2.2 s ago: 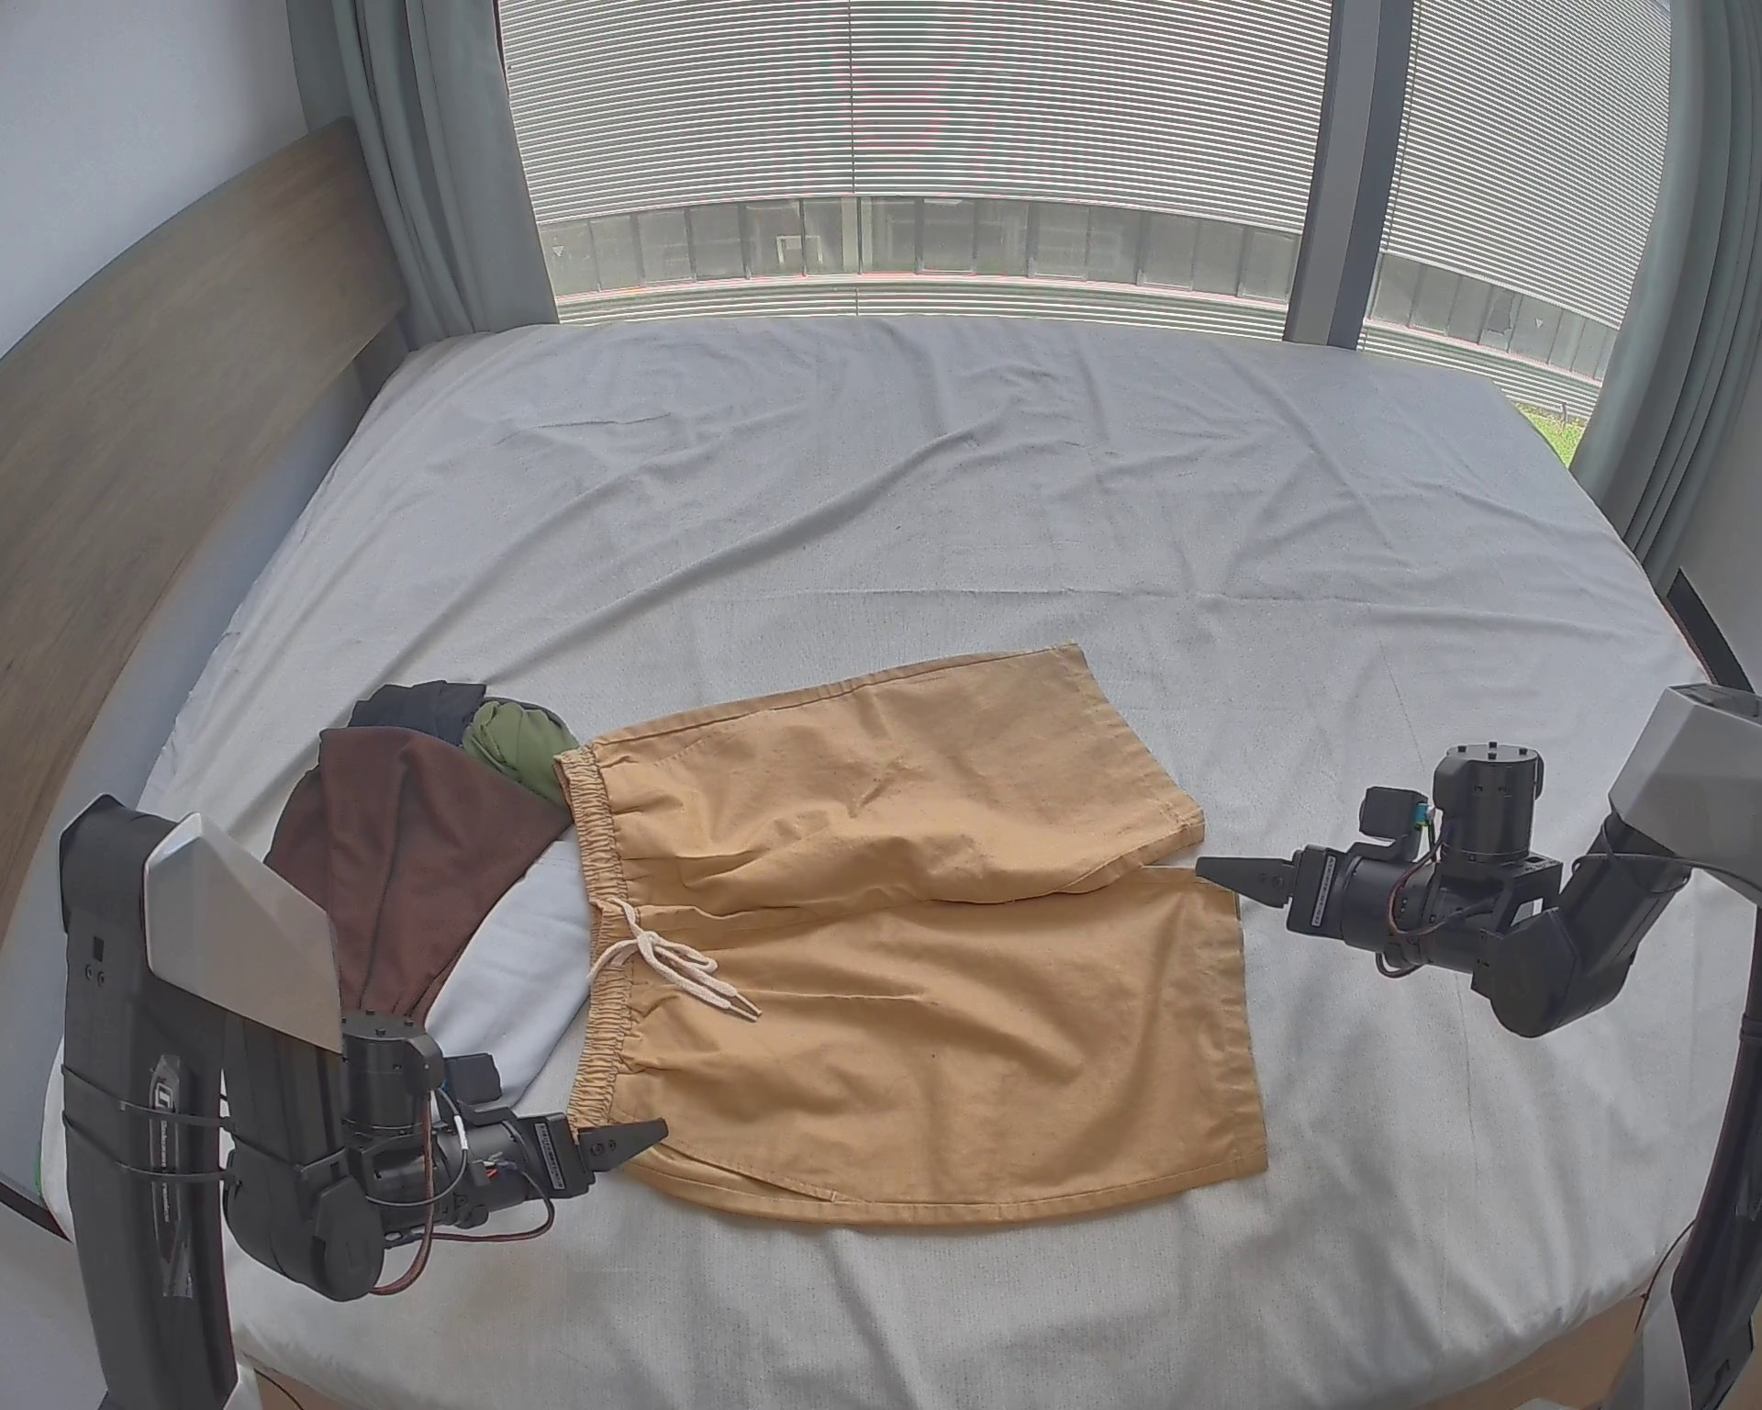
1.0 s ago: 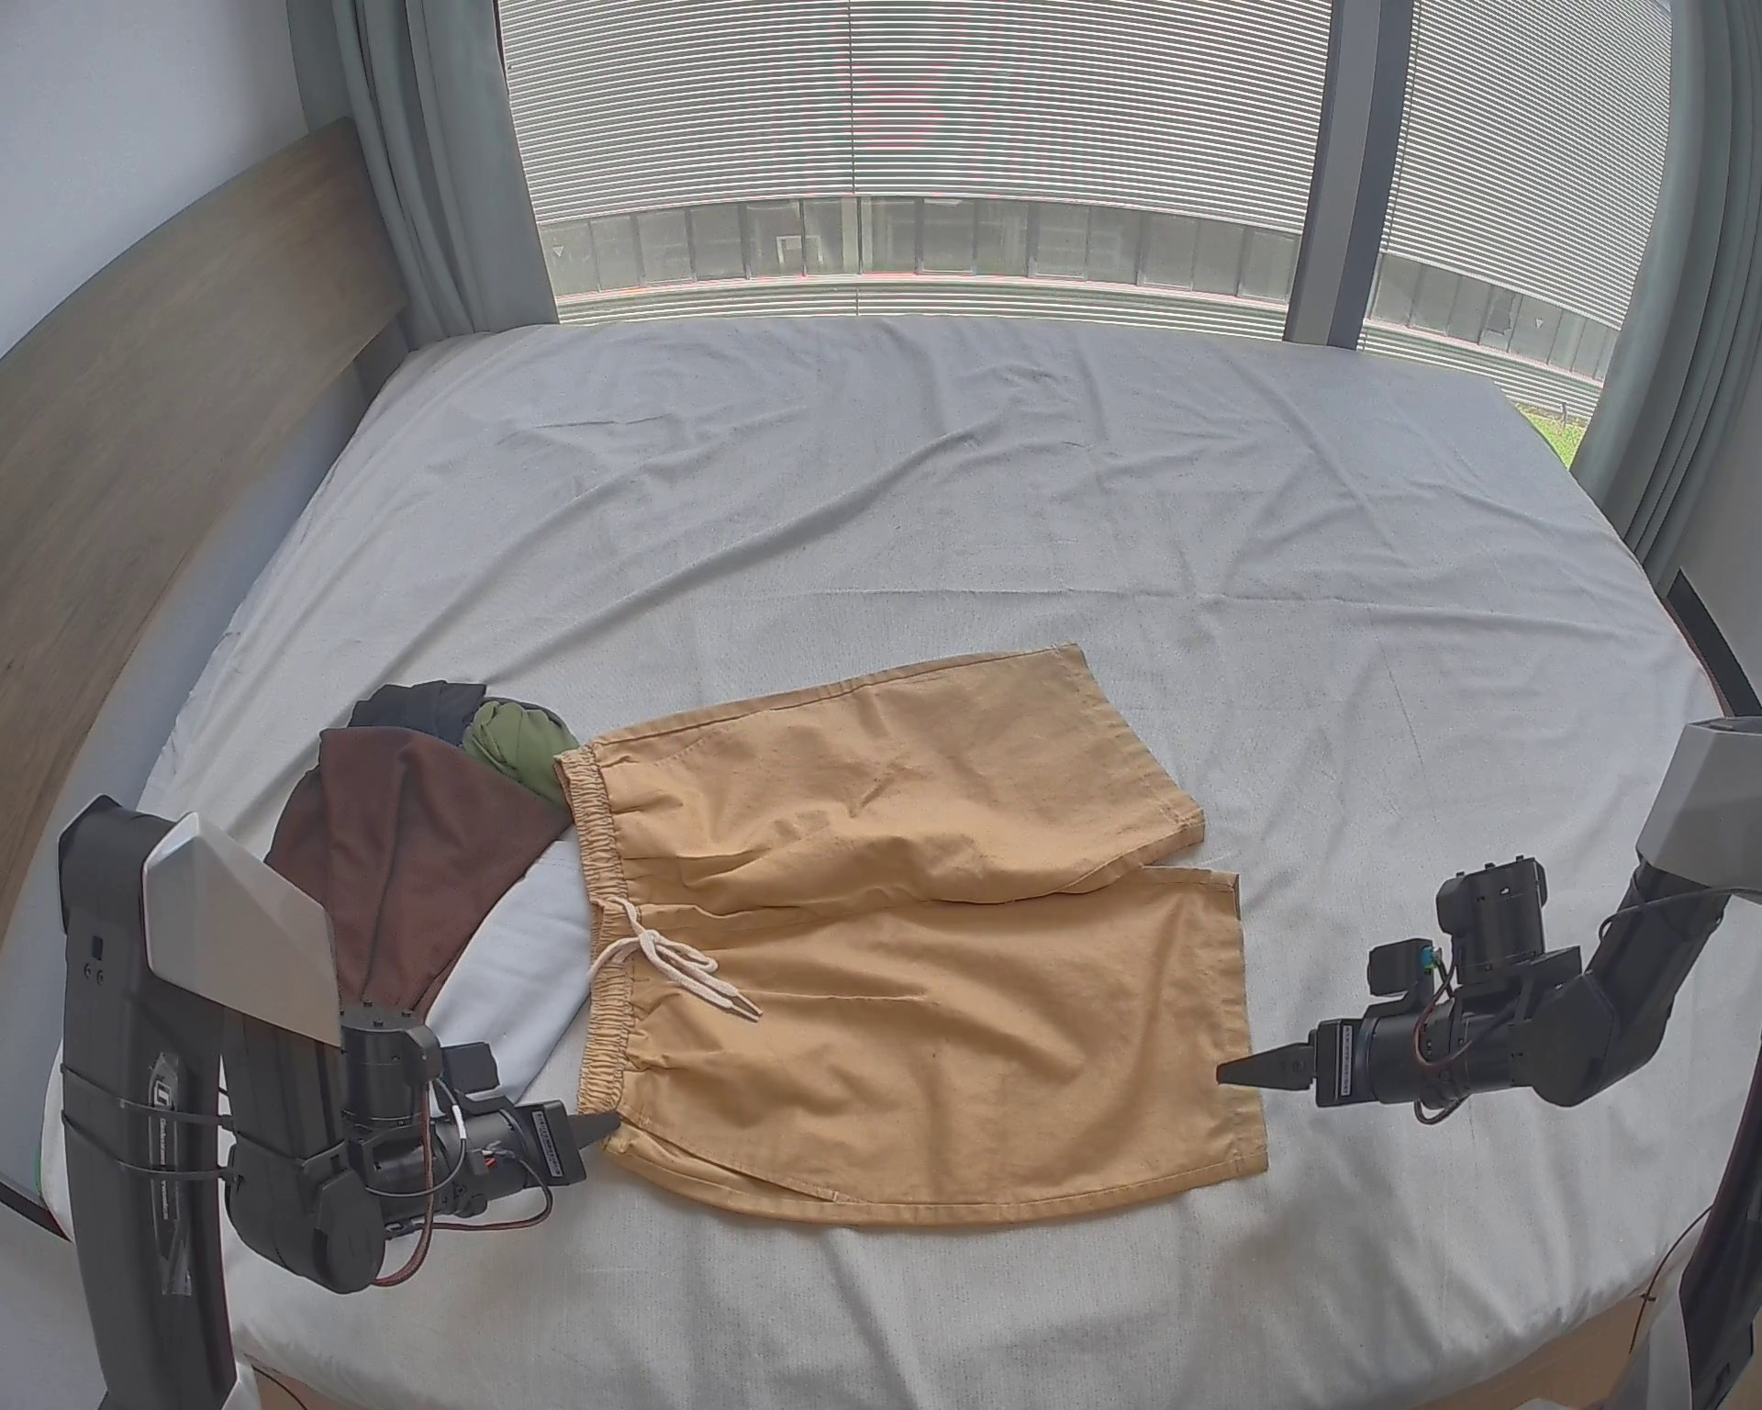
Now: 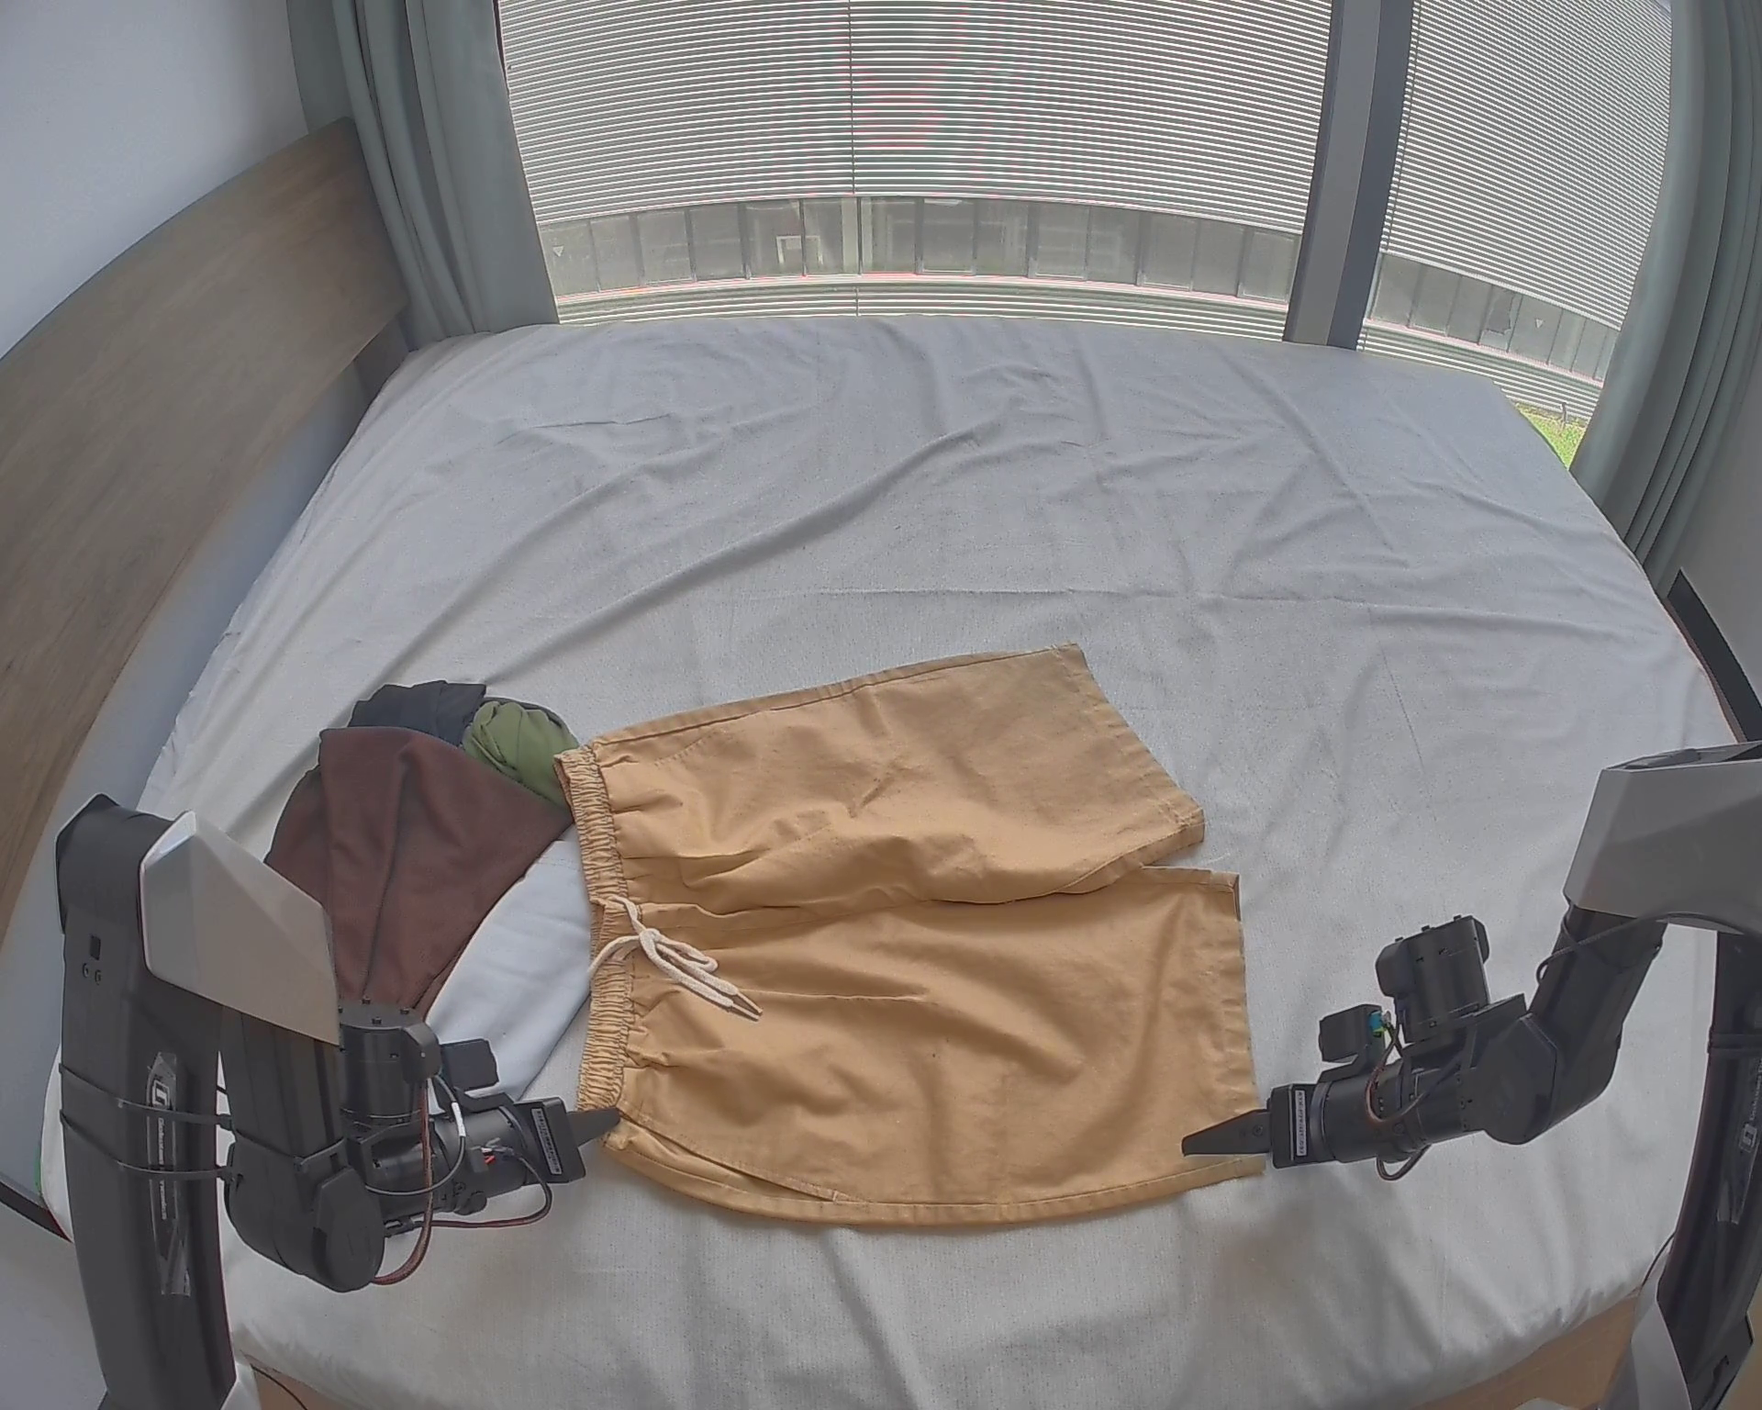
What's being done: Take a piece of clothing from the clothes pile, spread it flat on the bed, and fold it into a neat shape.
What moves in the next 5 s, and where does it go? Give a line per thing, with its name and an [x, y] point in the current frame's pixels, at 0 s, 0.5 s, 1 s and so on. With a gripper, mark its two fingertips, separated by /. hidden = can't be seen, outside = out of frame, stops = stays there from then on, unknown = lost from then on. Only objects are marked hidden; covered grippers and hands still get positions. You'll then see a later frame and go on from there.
tan drawstring shorts: [911, 947] [911, 947] [916, 961] [920, 980] [917, 945] [906, 906] [907, 876] [912, 854] [913, 844] [906, 837] [900, 829]
robot's left gripper: [608, 1113]/[615, 1112] [607, 1112]/[614, 1112] [600, 1140]/[606, 1139] [593, 1190]/[600, 1191] [597, 1066]/[603, 1065] [595, 1002]/[601, 1001] [595, 965]/[601, 963] [585, 932]/[592, 929] [565, 904]/[571, 901] [551, 882]/[557, 878] [532, 872]/[537, 867]
robot's right gripper: [1185, 1138]/[1262, 1133] [1226, 1135]/[1231, 1135] [1255, 1151]/[1259, 1150] [1272, 1138]/[1276, 1137] [1283, 1028]/[1287, 1028] [1281, 898]/[1284, 899] [1278, 804]/[1281, 806] [1259, 733]/[1263, 735] [1229, 674]/[1233, 676] [1204, 620]/[1208, 622] [1157, 603]/[1161, 605]

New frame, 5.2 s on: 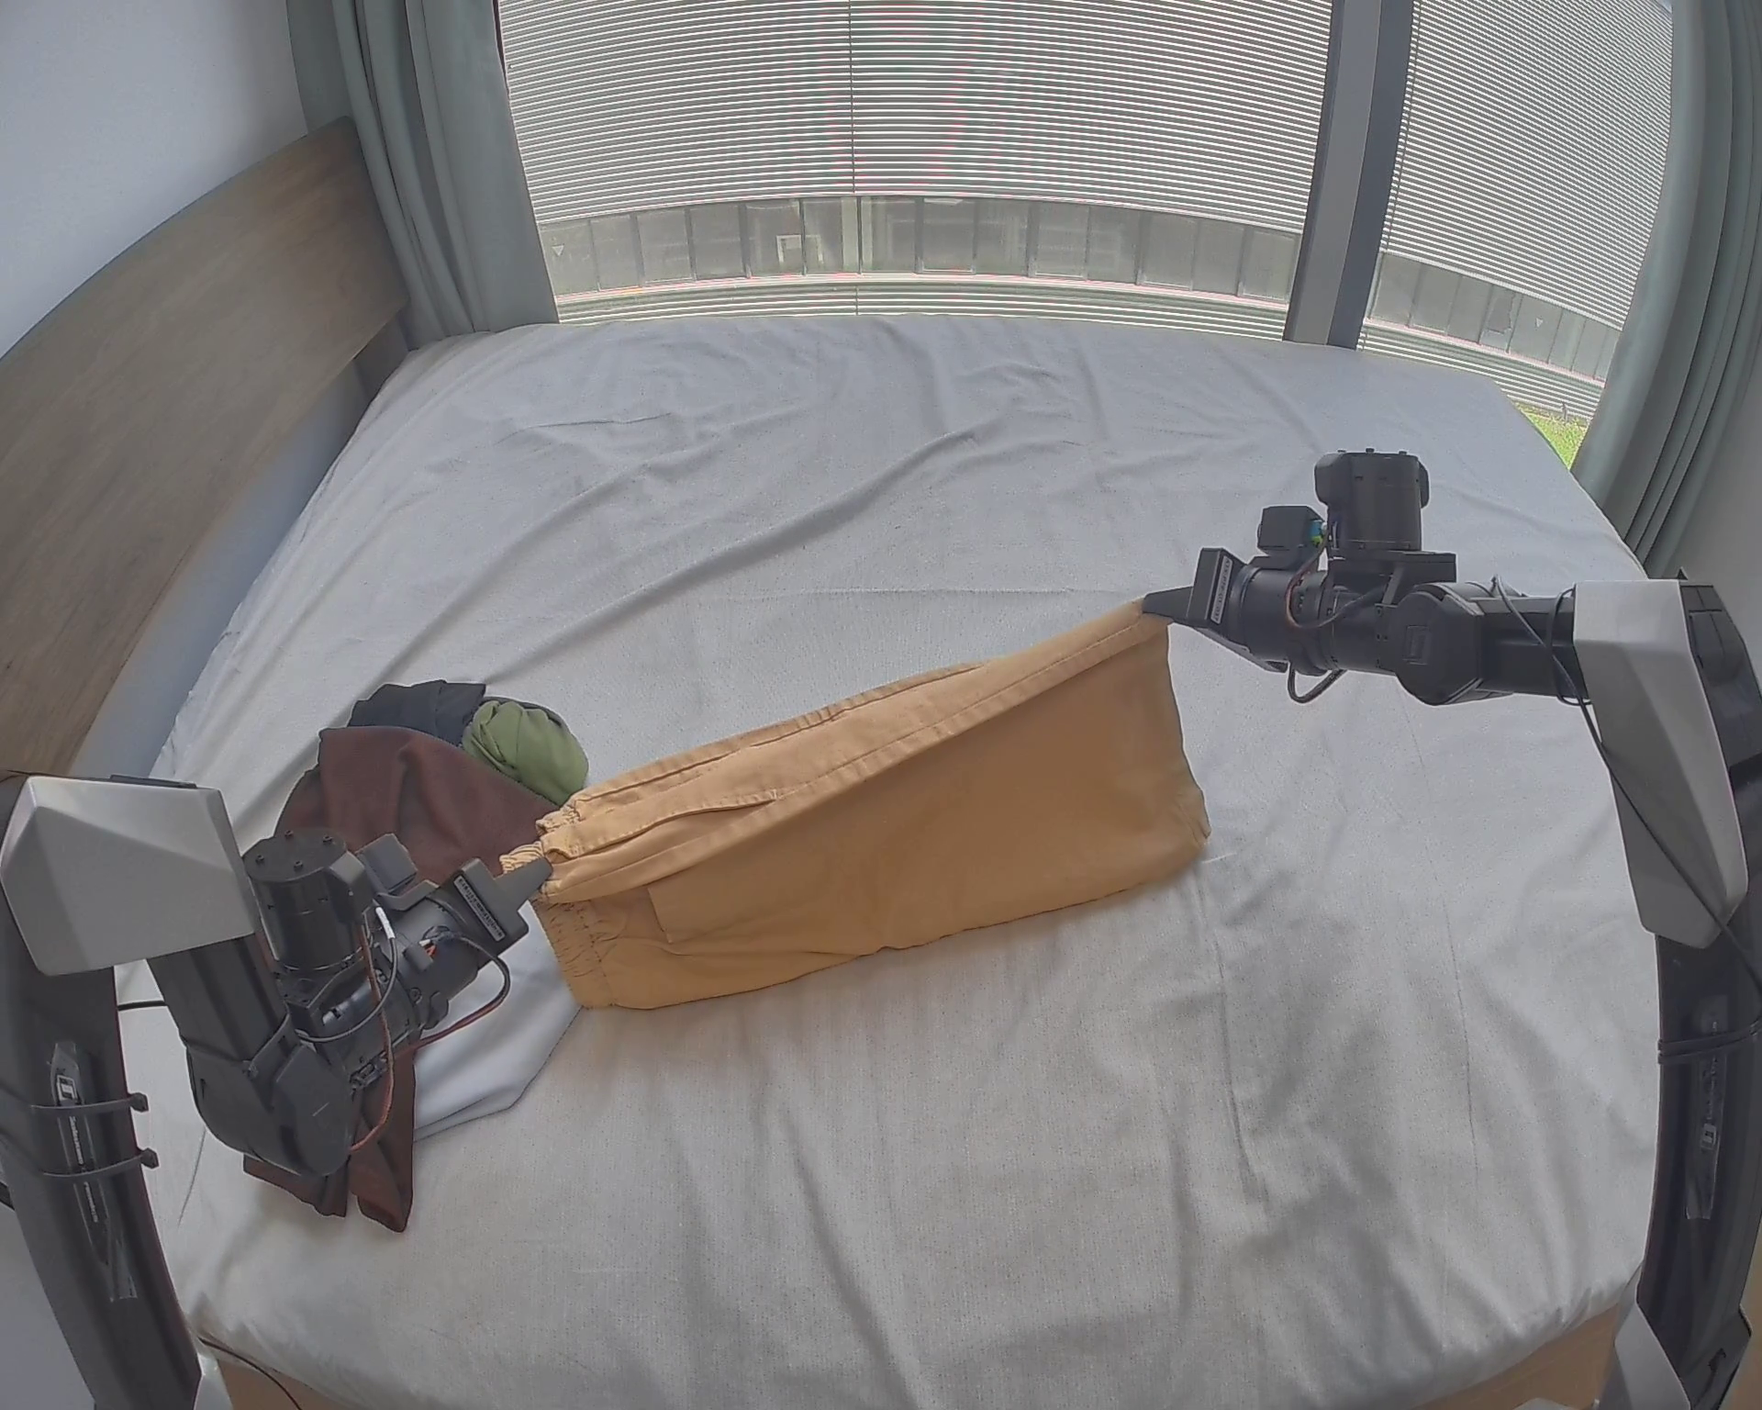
robot's left gripper: [535, 868]/[541, 863] [555, 858]/[560, 853] [564, 838]/[570, 834] [510, 842]/[573, 780] [510, 830]/[573, 765] [522, 842]/[595, 792] [540, 876]/[621, 839] stops
robot's right gripper: [1152, 598]/[1156, 600] [1150, 601]/[1154, 603] [1134, 645]/[1138, 647] [1098, 636]/[1173, 678] [1120, 596]/[1197, 646] [1153, 693]/[1217, 734] [1137, 776]/[1203, 815] [1110, 844]/[1179, 879] [1096, 863]/[1164, 898] [1077, 828]/[1146, 865] [1050, 798]/[1113, 843]

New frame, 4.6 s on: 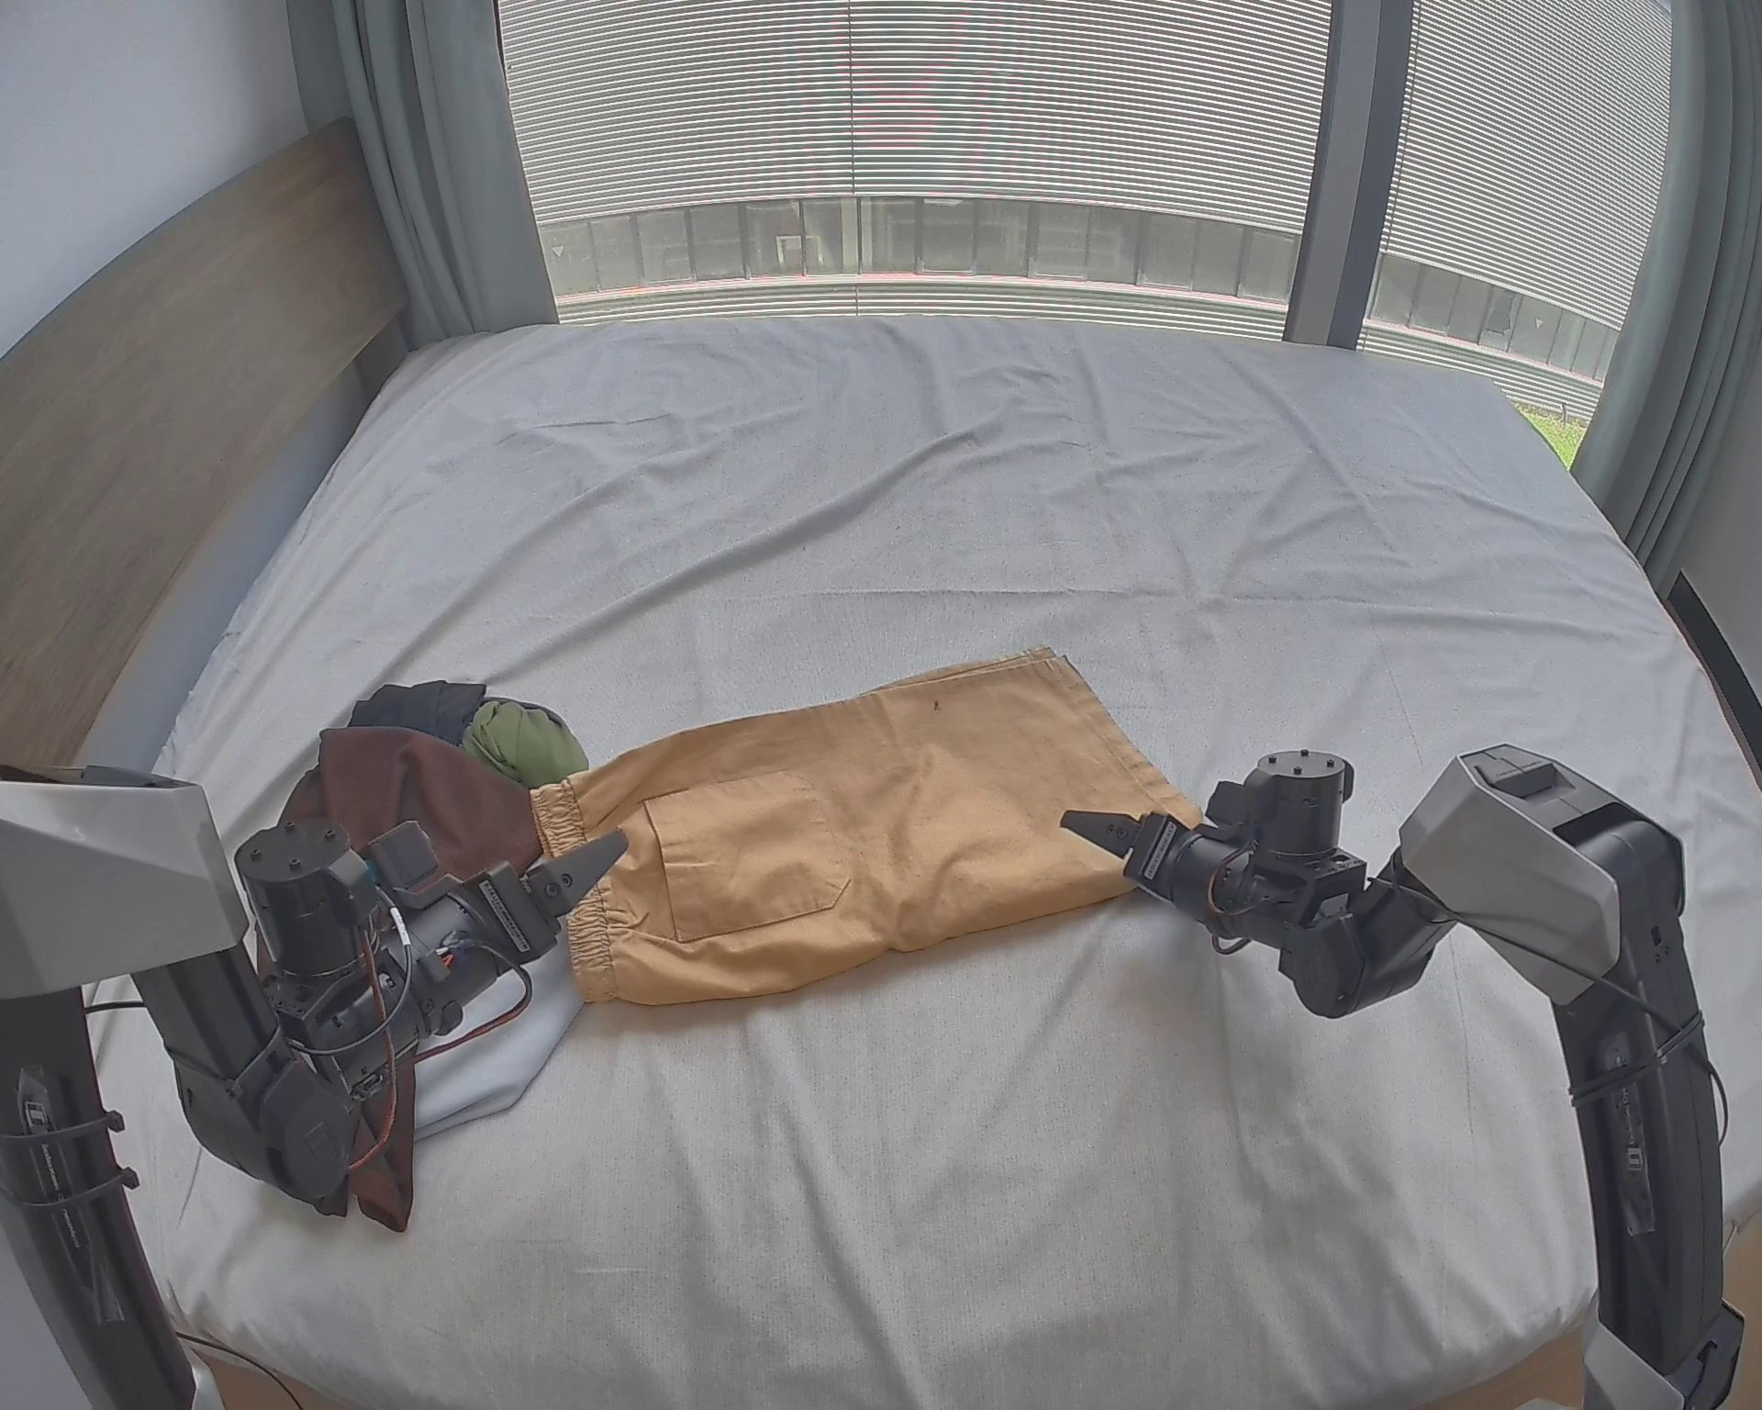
tan drawstring shorts: [870, 829] [870, 829] [870, 834] [906, 881] [995, 957] [1026, 987] stops
robot's left gripper: [539, 876]/[619, 838] [540, 876]/[620, 838] [541, 877]/[621, 838] [541, 877]/[622, 837] [552, 881]/[633, 843] [566, 893]/[649, 857] [576, 908]/[660, 874] [597, 964]/[683, 932] [628, 1015]/[714, 983] [650, 1039]/[741, 1006] [693, 1073]/[787, 1044]
robot's right gripper: [1069, 817]/[1135, 859] [1051, 802]/[1111, 845] [1073, 850]/[1077, 852] [1121, 926]/[1125, 929] [1228, 1004]/[1233, 1005] [1266, 1041]/[1271, 1042] [1193, 1128]/[1284, 1131] [1117, 1153]/[1193, 1136] [1133, 973]/[1196, 974] [1181, 915]/[1237, 923] [1179, 914]/[1235, 921]

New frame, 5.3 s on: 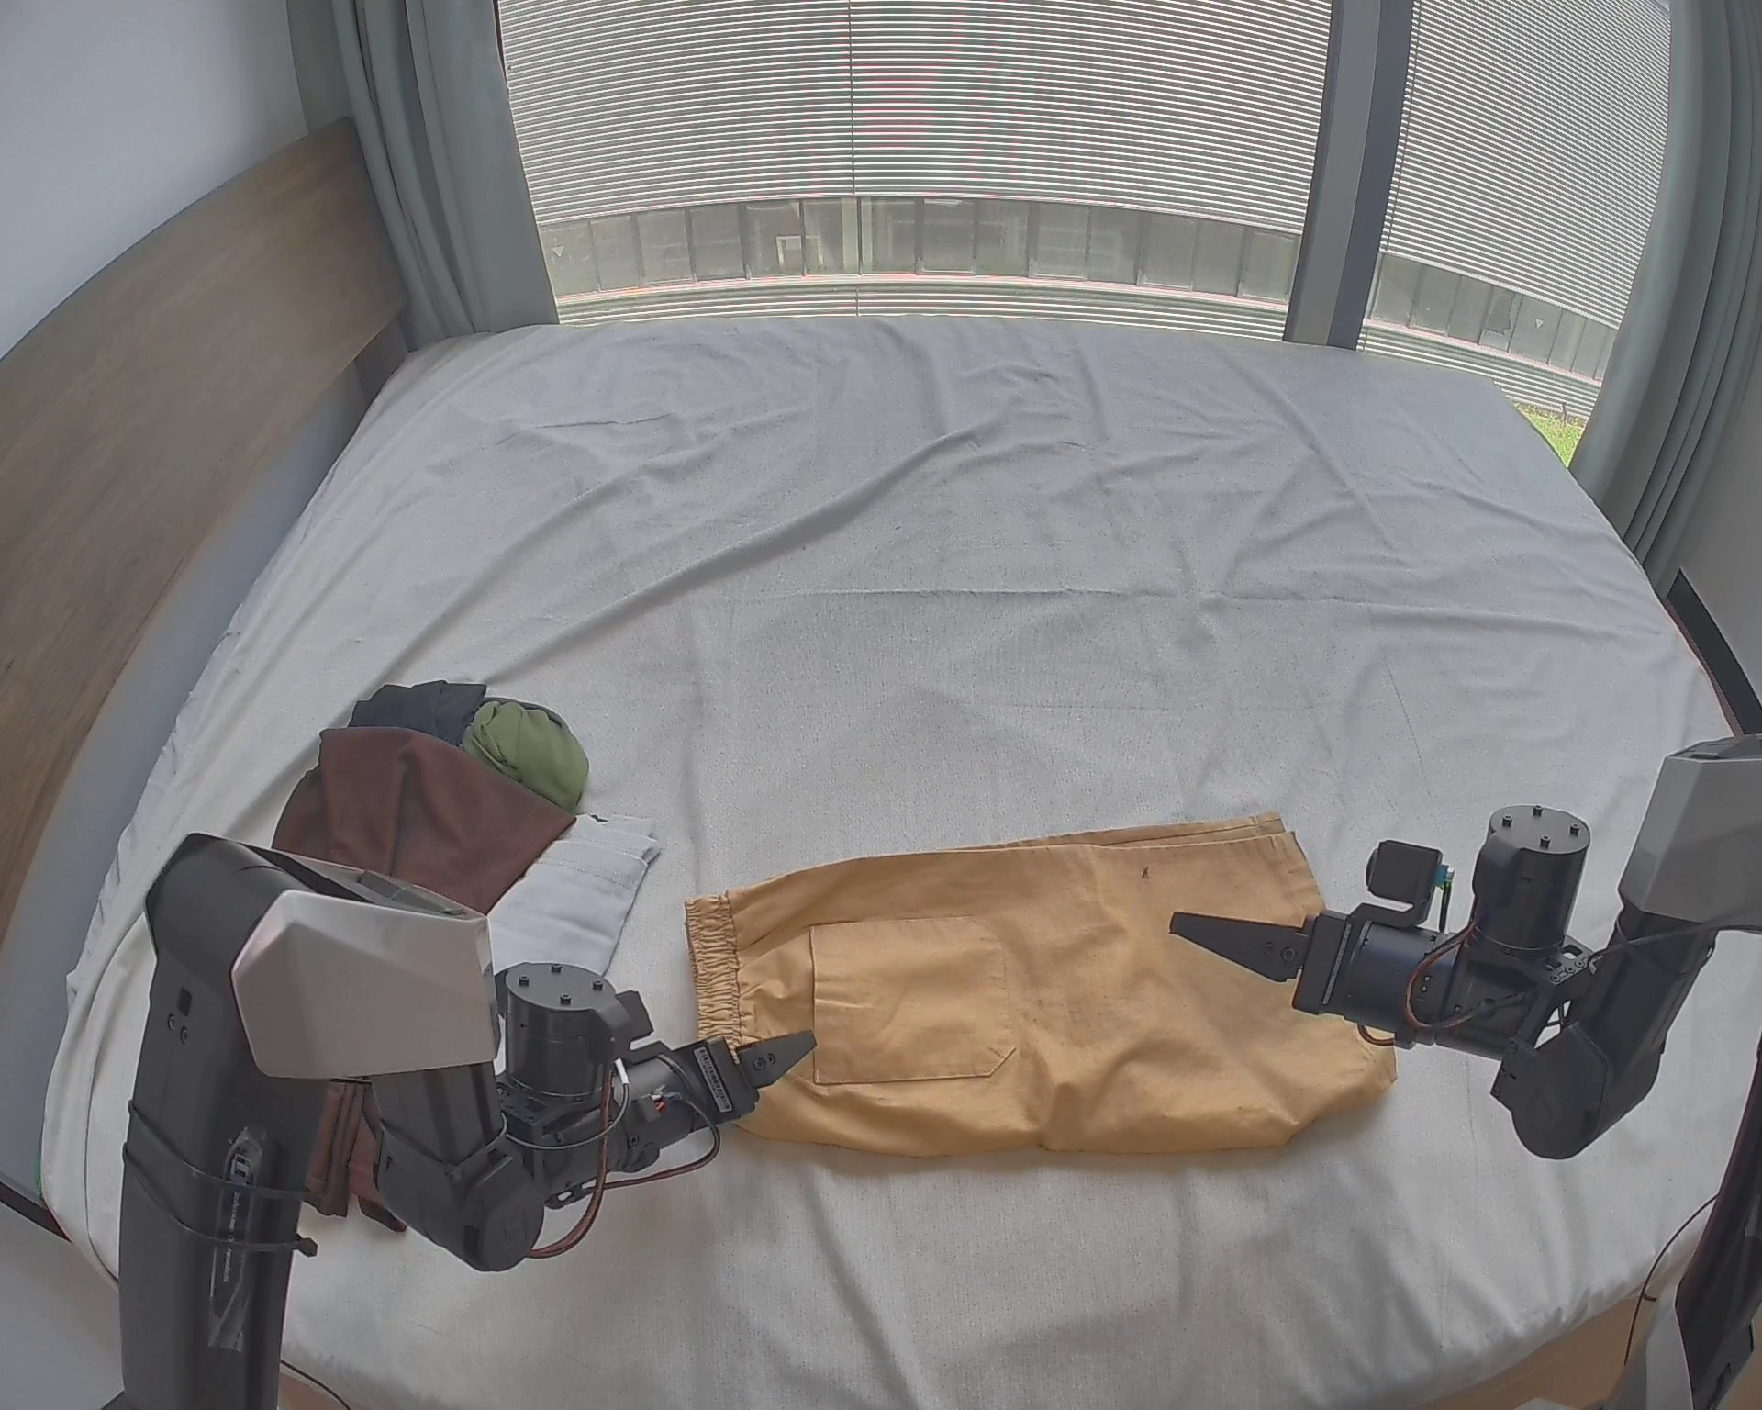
tan drawstring shorts: [1035, 997] [1035, 997] [1022, 1000] [966, 1011] [909, 1022] [915, 1025] [977, 1016] [1016, 1011] [1040, 1010] [1049, 1017] [1052, 1023]
robot's left gripper: [713, 1067]/[807, 1037] [733, 1030]/[821, 988] [760, 1010]/[770, 1004] [667, 1015]/[677, 1009] [582, 1023]/[591, 1017] [650, 995]/[660, 989] [795, 929]/[806, 924] [915, 917]/[927, 912] [1007, 928]/[1019, 923] [1047, 960]/[1060, 956] [1055, 965]/[1068, 961]
robot's right gripper: [1178, 913]/[1234, 920] [1177, 916]/[1233, 923] [1171, 924]/[1227, 930] [1149, 952]/[1207, 954] [1119, 992]/[1179, 988] [1120, 986]/[1179, 980] [1146, 948]/[1203, 945] [1175, 908]/[1231, 911] [1191, 889]/[1246, 894] stops

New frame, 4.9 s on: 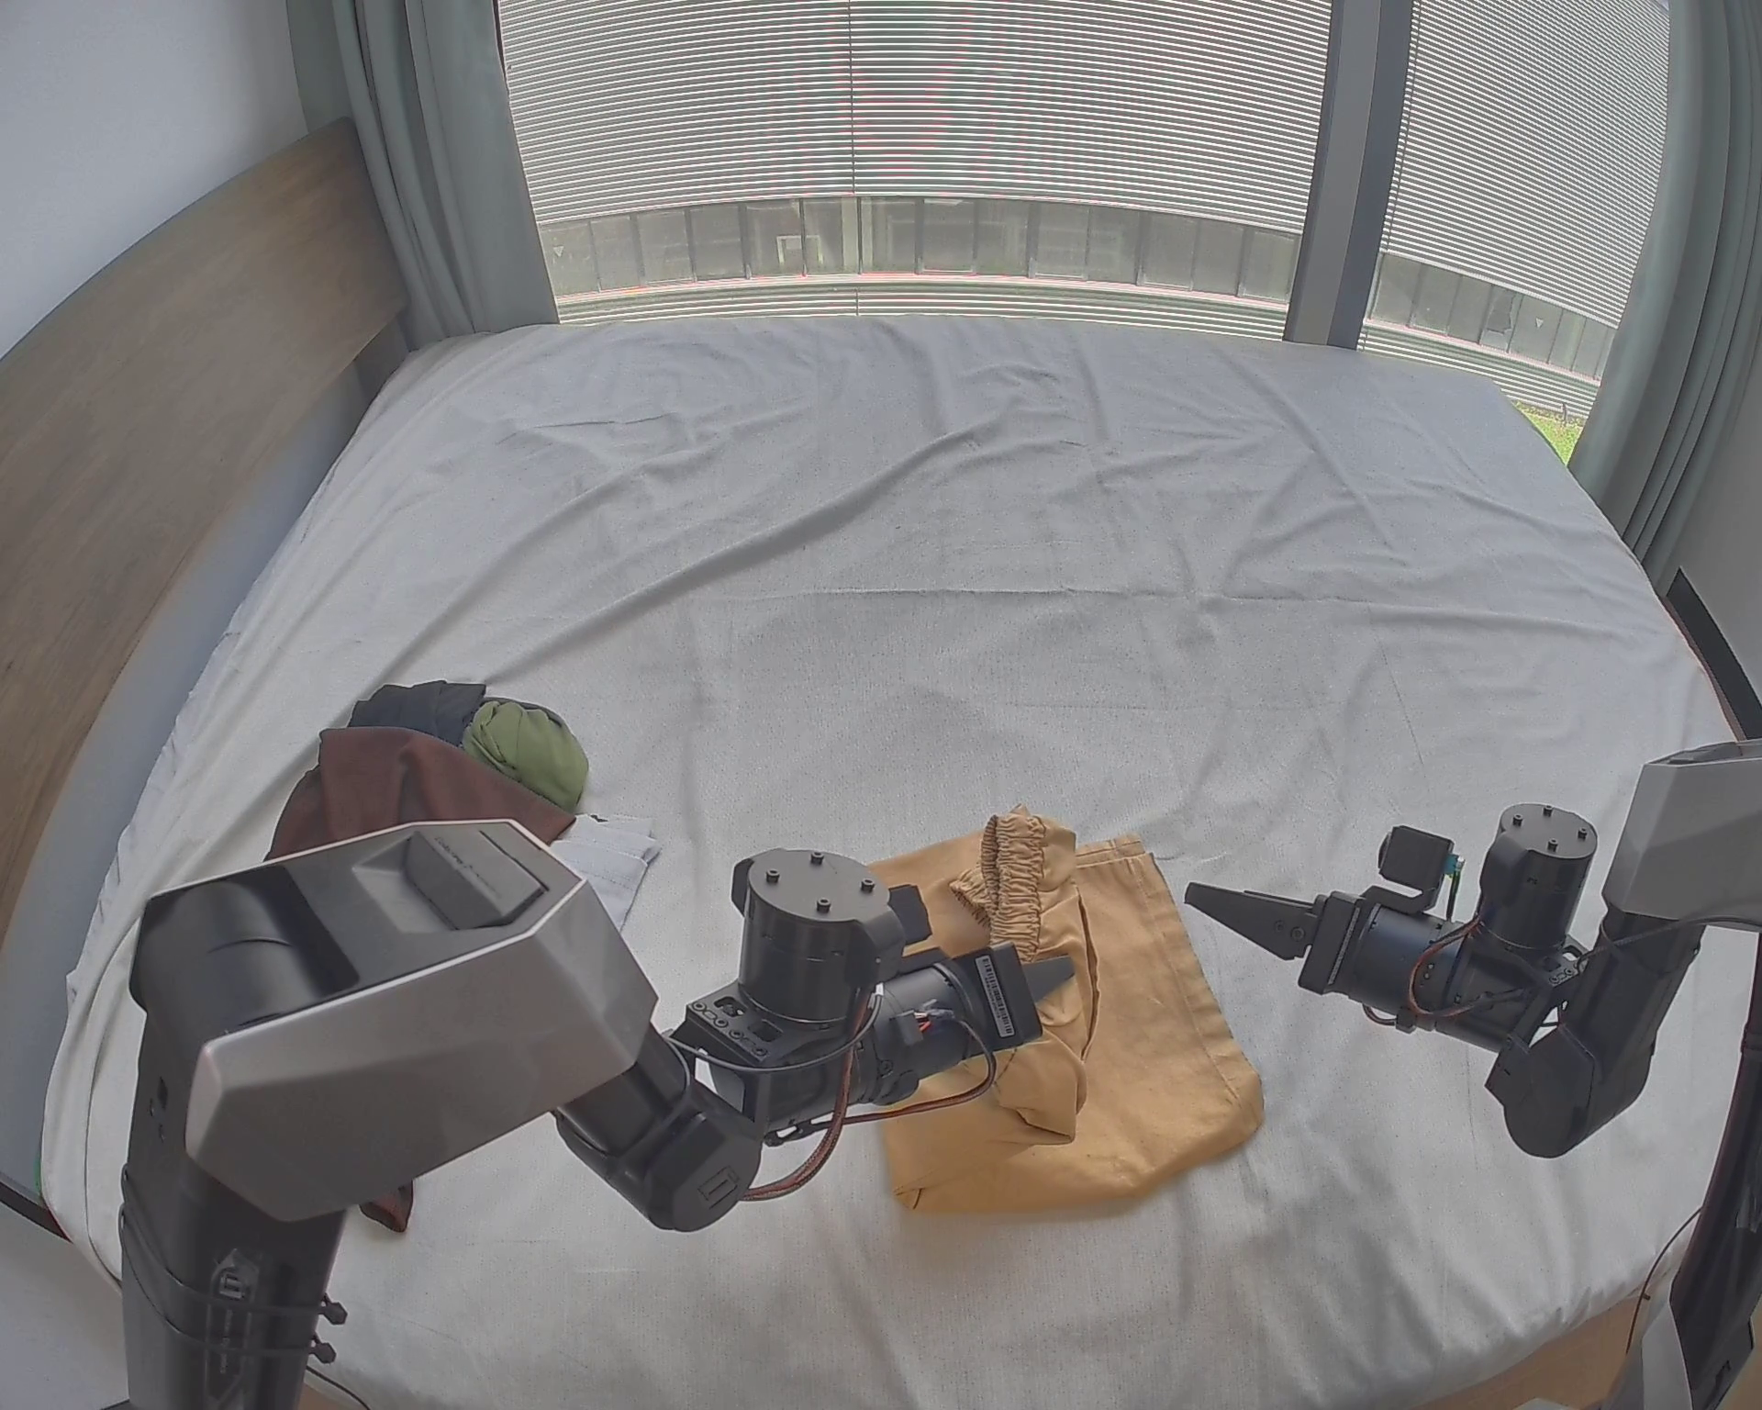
robot's left gripper: [1054, 965]/[1067, 961] [1025, 964]/[1125, 934] [960, 974]/[1074, 937] [732, 958]/[840, 925] [570, 887]/[665, 876] [560, 940]/[658, 951] [571, 958]/[669, 970] [577, 966]/[677, 980] [580, 967]/[680, 981] [580, 967]/[679, 981] [574, 956]/[673, 969]
robot's right gripper: [1195, 884]/[1249, 889] [1194, 883]/[1249, 889] [1183, 899]/[1238, 902] [1162, 928]/[1220, 927] [1164, 942]/[1222, 941] [1175, 999]/[1240, 994] [1185, 1040]/[1250, 1034] [1160, 1083]/[1227, 1074] [1128, 1107]/[1196, 1094] [1150, 1091]/[1173, 1087] [1129, 1055]/[1143, 1054]

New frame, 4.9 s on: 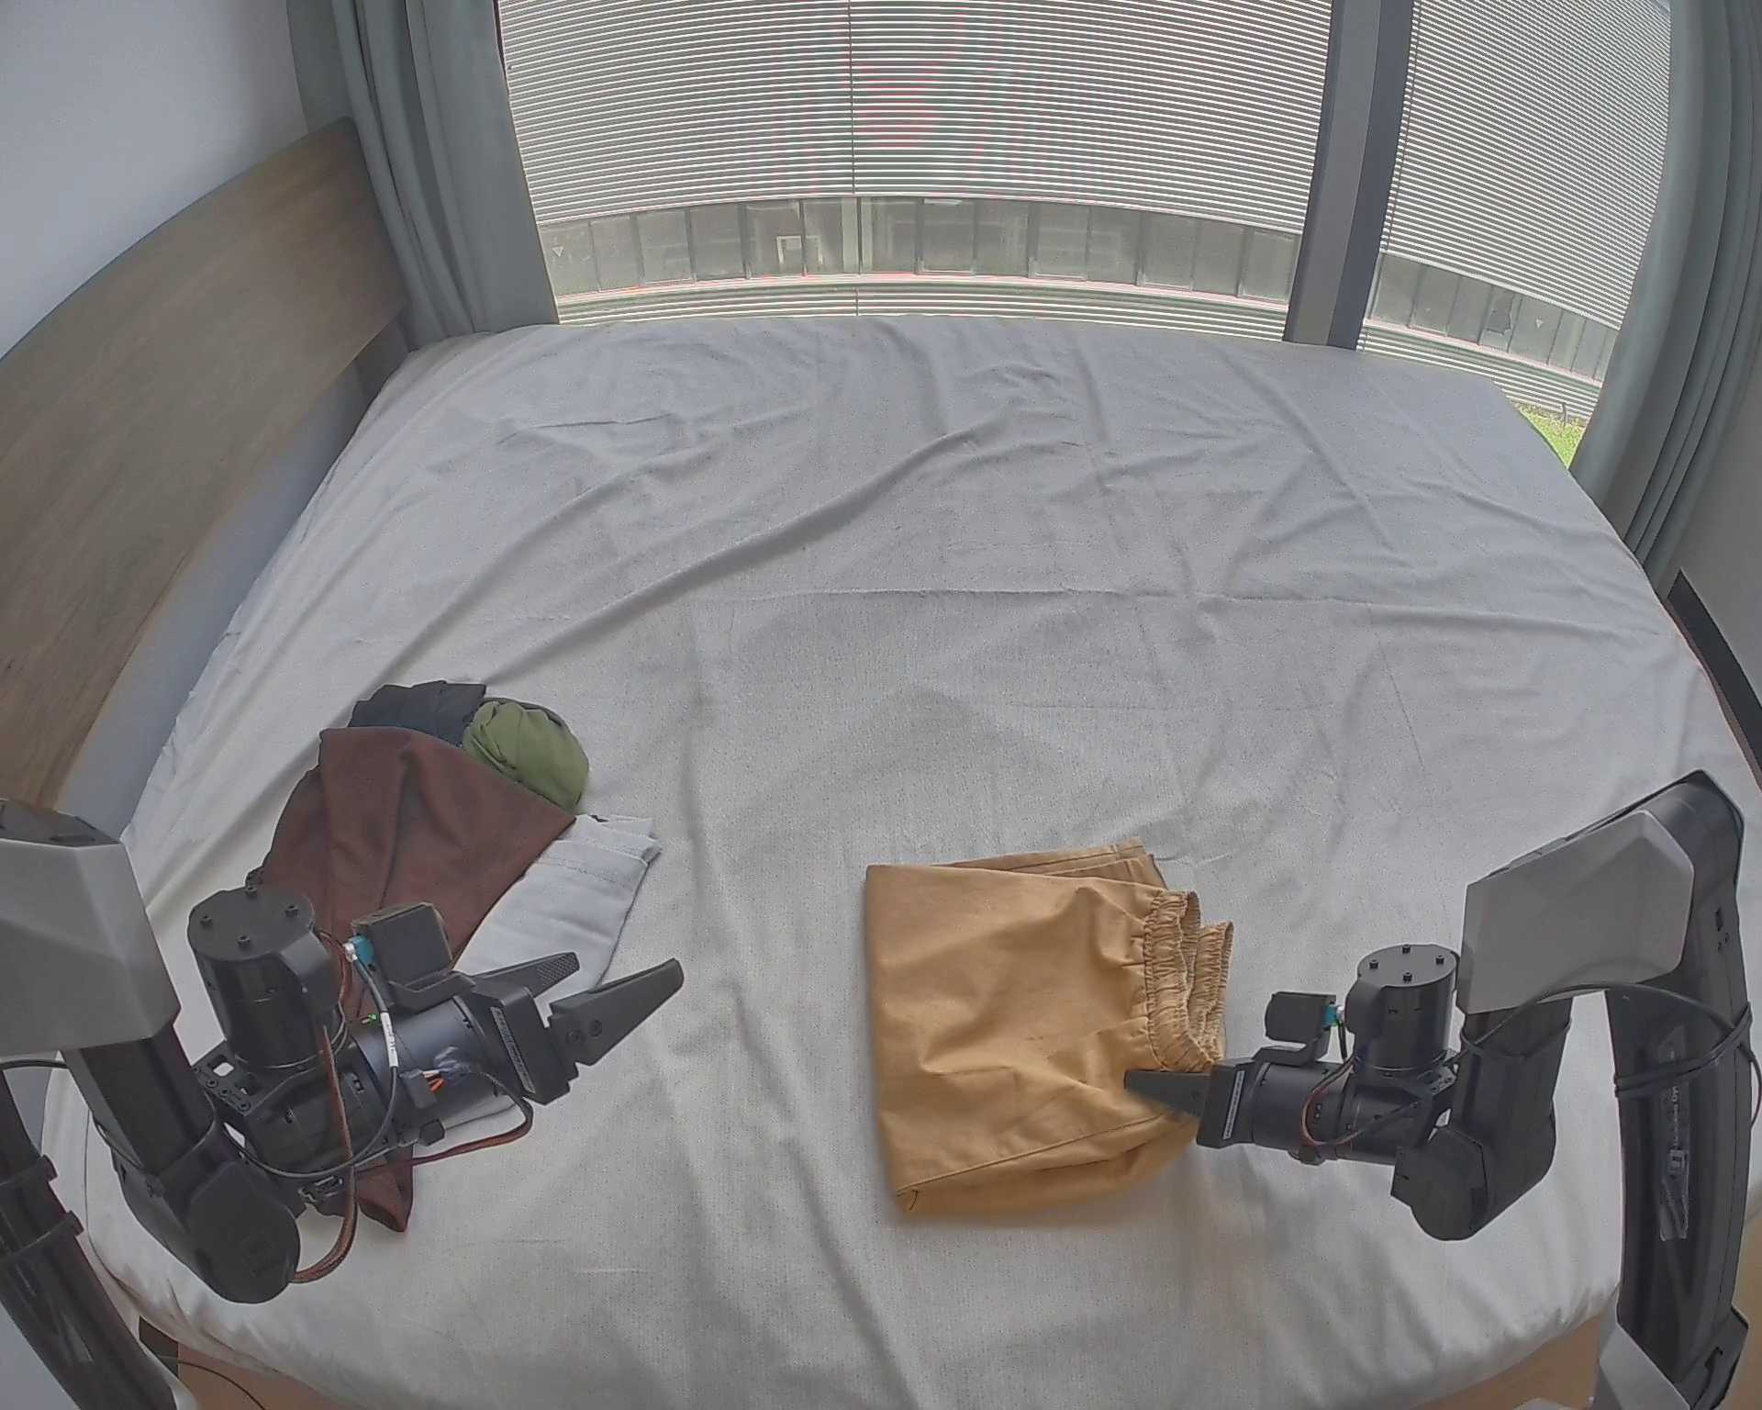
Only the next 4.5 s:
tan drawstring shorts: [1043, 1030] [1027, 984] [1012, 909] [994, 804] [971, 713] [953, 679] [934, 639] [944, 756] [960, 803] [976, 821]
robot's left gripper: [574, 957]/[673, 970] [577, 960]/[676, 974] [577, 960]/[676, 974] [579, 963]/[680, 979] [580, 965]/[681, 981] [581, 970]/[681, 985] [581, 974]/[680, 988] [583, 980]/[683, 994] stops
robot's right gripper: [1131, 1072]/[1146, 1070] [1112, 968]/[1124, 966] [1067, 852]/[1079, 852] [1050, 702]/[1063, 707] [1014, 602]/[1027, 610] [997, 584]/[1011, 592] [978, 522]/[991, 531] [987, 705]/[1000, 712] [1036, 832]/[1049, 836] [1023, 882]/[1081, 899]

